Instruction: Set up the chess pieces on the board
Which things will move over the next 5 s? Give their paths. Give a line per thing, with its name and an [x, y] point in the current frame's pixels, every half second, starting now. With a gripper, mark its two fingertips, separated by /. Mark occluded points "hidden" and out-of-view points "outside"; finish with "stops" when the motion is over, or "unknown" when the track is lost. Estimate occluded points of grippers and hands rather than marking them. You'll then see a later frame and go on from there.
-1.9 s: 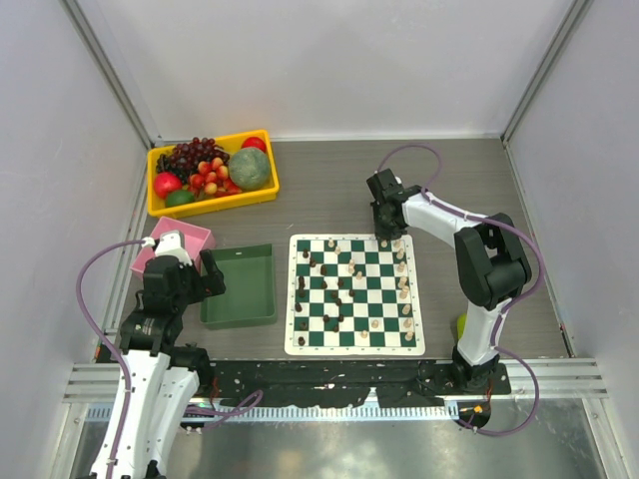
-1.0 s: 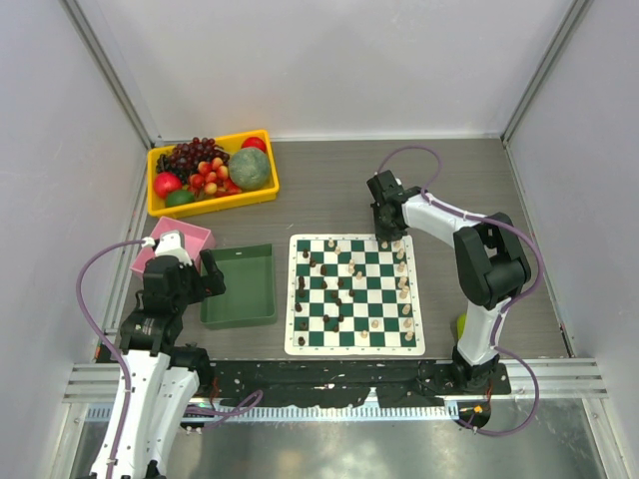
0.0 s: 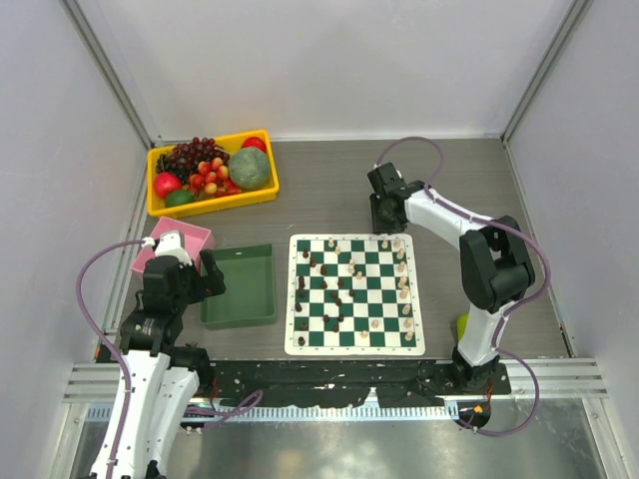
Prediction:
light wooden pawn: [330, 242] [330, 242] [330, 242] [330, 242] [330, 242] [330, 242] [330, 242] [330, 242] [362, 248] [382, 257] [385, 256]
robot's right gripper: [378, 234]/[388, 233] [331, 226]/[343, 223] [325, 237]/[336, 234] [324, 240]/[334, 237] [327, 242]/[334, 240] [327, 239]/[333, 237] [327, 240]/[334, 238] [329, 240]/[333, 239] [358, 235]/[362, 235] [380, 256]/[385, 255] [385, 253]/[389, 253]

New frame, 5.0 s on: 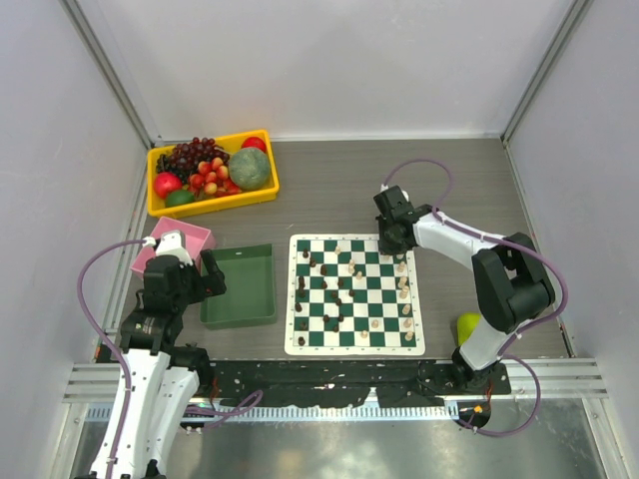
light wooden pawn: [337, 249] [337, 249] [337, 249] [337, 249] [337, 249] [337, 249] [337, 249] [356, 256] [375, 263] [383, 266] [386, 267]
robot's right gripper: [385, 253]/[389, 253] [384, 254]/[388, 254] [379, 249]/[390, 249] [343, 235]/[356, 233] [332, 247]/[344, 244] [334, 247]/[341, 245] [334, 247]/[340, 246] [337, 246]/[340, 245] [373, 249]/[377, 248] [384, 263]/[388, 263] [386, 263]/[390, 263]

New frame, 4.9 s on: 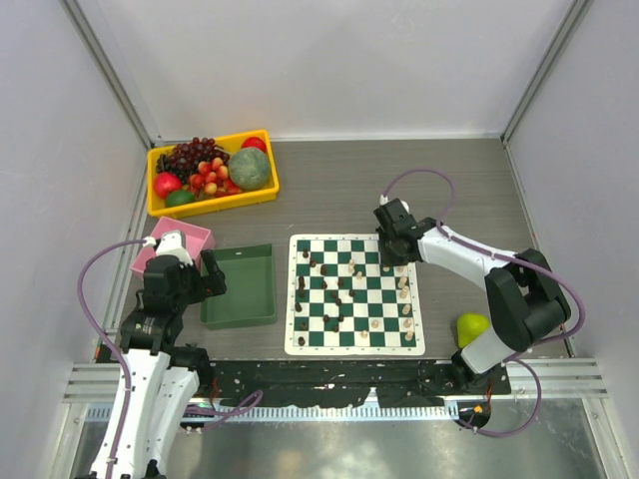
light wooden pawn: [352, 261] [352, 261] [352, 261] [352, 261] [352, 261] [352, 261] [352, 261] hidden hidden [385, 283] [387, 282]
robot's right gripper: [385, 264]/[389, 263] [385, 264]/[390, 264] [383, 263]/[393, 262] [360, 249]/[373, 248] [344, 258]/[358, 256] [346, 260]/[355, 258] [348, 261]/[354, 260] [352, 257]/[357, 256] [368, 255]/[373, 254] [382, 276]/[387, 276] [387, 277]/[391, 276]

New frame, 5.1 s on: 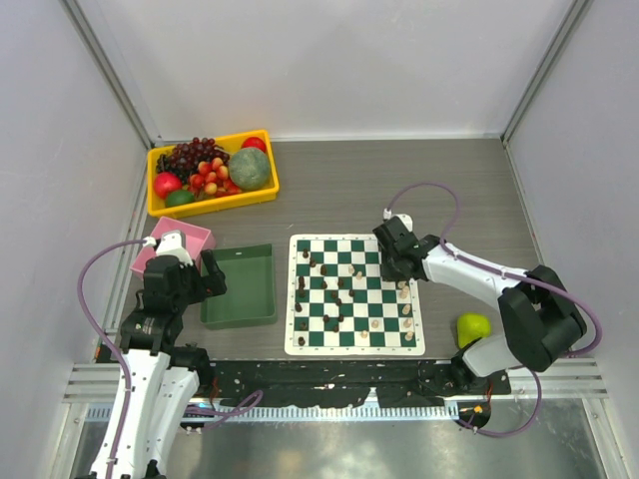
light wooden pawn: [350, 268] [350, 268] [350, 268] [350, 268] [350, 268] [350, 268] [350, 268] [351, 268] [351, 263] hidden [388, 298]
robot's right gripper: [387, 276]/[392, 276] [386, 279]/[391, 279] [384, 280]/[394, 279] [371, 264]/[383, 263] [346, 262]/[359, 260] [344, 265]/[355, 262] [346, 267]/[355, 265] [348, 267]/[353, 266] [349, 258]/[354, 257] [376, 285]/[381, 284] [386, 292]/[391, 292]

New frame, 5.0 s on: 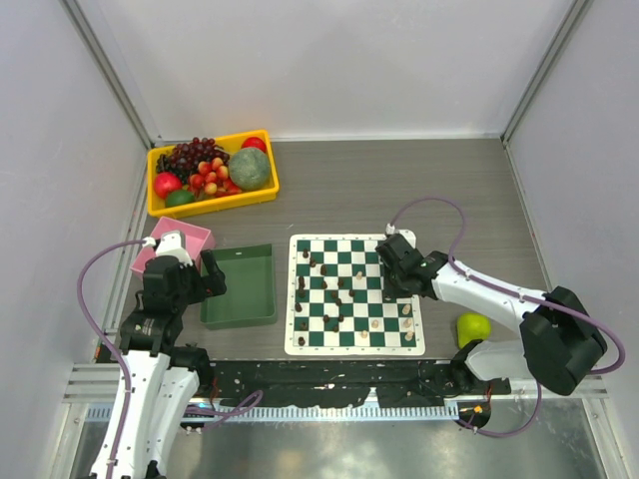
robot's right gripper: [387, 292]/[392, 292] [387, 291]/[392, 291] [386, 292]/[393, 292] [383, 286]/[393, 286] [369, 273]/[383, 273] [356, 272]/[369, 271] [355, 272]/[365, 271] [355, 273]/[364, 272] [357, 274]/[362, 273] [360, 268]/[364, 267] [377, 293]/[382, 293]

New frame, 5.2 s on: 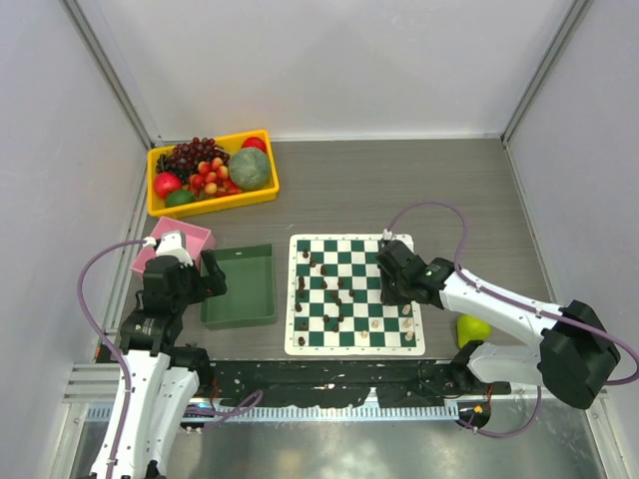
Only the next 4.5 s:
robot's right gripper: [383, 299]/[387, 298] [389, 306]/[394, 305] [389, 307]/[393, 306] [388, 306]/[393, 306] [388, 308]/[394, 308] [383, 295]/[394, 295] [376, 312]/[388, 311] [371, 321]/[382, 318] [370, 321]/[378, 319] [371, 321]/[377, 320]

